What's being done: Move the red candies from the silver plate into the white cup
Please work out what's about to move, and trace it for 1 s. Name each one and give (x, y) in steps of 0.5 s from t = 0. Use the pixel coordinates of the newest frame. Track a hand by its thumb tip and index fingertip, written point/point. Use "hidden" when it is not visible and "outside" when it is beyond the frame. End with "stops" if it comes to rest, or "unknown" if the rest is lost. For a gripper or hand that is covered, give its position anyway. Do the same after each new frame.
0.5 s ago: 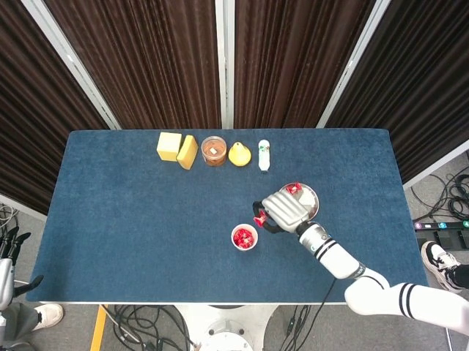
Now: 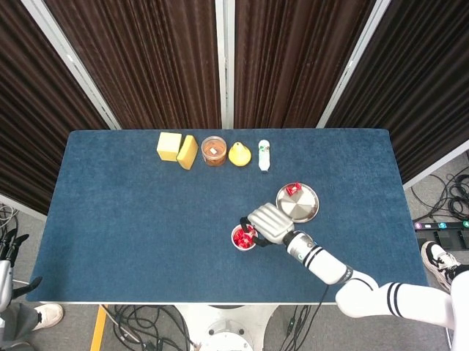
right robot hand: (253, 236)/(246, 230) (253, 233)/(241, 218) (312, 222)/(303, 195)

